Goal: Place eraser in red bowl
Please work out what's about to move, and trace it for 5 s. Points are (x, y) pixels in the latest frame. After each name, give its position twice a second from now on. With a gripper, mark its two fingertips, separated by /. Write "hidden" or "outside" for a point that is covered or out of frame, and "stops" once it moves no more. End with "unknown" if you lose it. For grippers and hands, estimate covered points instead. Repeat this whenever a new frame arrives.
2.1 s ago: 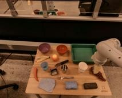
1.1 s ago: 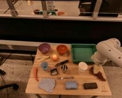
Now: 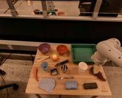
robot's right gripper: (95, 72)/(92, 58) (96, 72)/(94, 57) (97, 75)/(96, 59) (97, 80)/(94, 64) (97, 81)/(94, 65) (97, 87)/(93, 70) (95, 90)/(91, 73) (95, 93)/(90, 76) (94, 95)/(89, 79) (93, 94)/(88, 78) (93, 93)/(89, 78)

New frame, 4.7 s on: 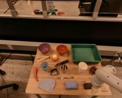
black eraser: (91, 86) (91, 86) (91, 86) (91, 86) (91, 86) (90, 86) (90, 85) (90, 81) (84, 80) (80, 78) (79, 78)
robot's right gripper: (93, 93)/(88, 78) (93, 93)/(89, 79) (93, 94)/(90, 79) (93, 93)/(90, 79) (93, 93)/(90, 79) (92, 91)/(90, 81) (91, 87)/(91, 83) (92, 81)/(91, 78) (87, 80)/(86, 77) (81, 78)/(80, 75) (81, 78)/(80, 75)

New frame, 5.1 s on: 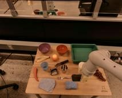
black eraser: (79, 78) (77, 69) (72, 61) (72, 59) (71, 59) (71, 55) (68, 52) (64, 50) (62, 48) (61, 47) (61, 47)
robot's right gripper: (80, 78)/(79, 75) (78, 70)/(77, 67) (73, 62)/(72, 59) (72, 59)/(72, 57) (72, 59)/(72, 57) (72, 56)/(72, 53) (67, 53)/(66, 51) (64, 51)/(63, 49) (63, 48)/(62, 46) (63, 48)/(62, 46) (61, 47)/(61, 45)

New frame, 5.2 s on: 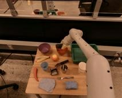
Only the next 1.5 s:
robot's right gripper: (61, 47)/(60, 45) (61, 46)/(60, 43) (62, 49)/(60, 40) (62, 49)/(60, 40)

